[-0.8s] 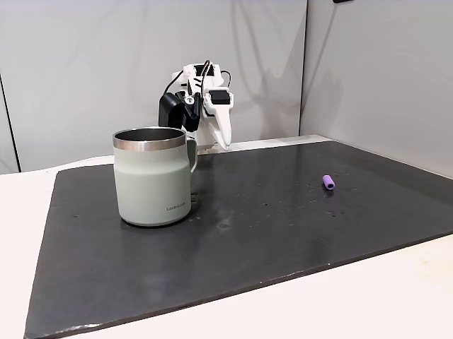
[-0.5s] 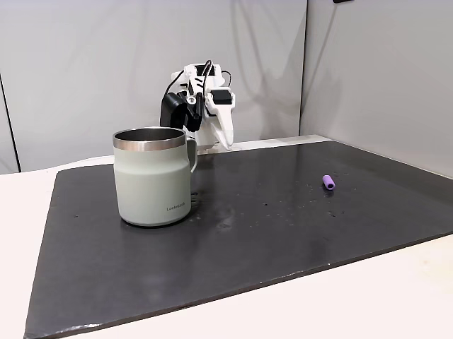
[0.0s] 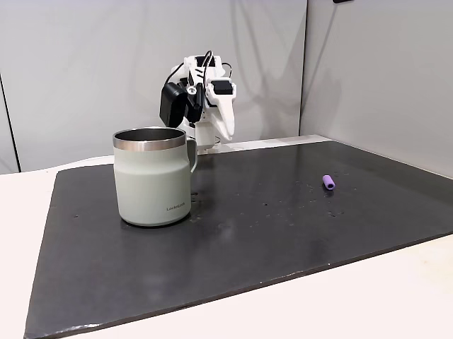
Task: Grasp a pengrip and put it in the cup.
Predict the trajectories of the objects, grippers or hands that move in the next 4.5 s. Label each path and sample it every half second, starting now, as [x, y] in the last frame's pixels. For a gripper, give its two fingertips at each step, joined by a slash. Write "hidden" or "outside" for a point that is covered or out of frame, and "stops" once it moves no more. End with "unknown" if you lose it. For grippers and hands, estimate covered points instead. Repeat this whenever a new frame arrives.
purple pen grip: [328, 182] [328, 182] [328, 182] [328, 182] [327, 176] [325, 159] [266, 93] [159, 76] [142, 111] hidden
white robot gripper: [229, 140]/[232, 135] [272, 142]/[280, 138] [305, 152]/[324, 150] [313, 170]/[339, 172] [318, 174]/[341, 178] [320, 158]/[334, 161] [267, 91]/[275, 93] [166, 76]/[165, 78] [148, 112]/[148, 114] [149, 127]/[155, 119]

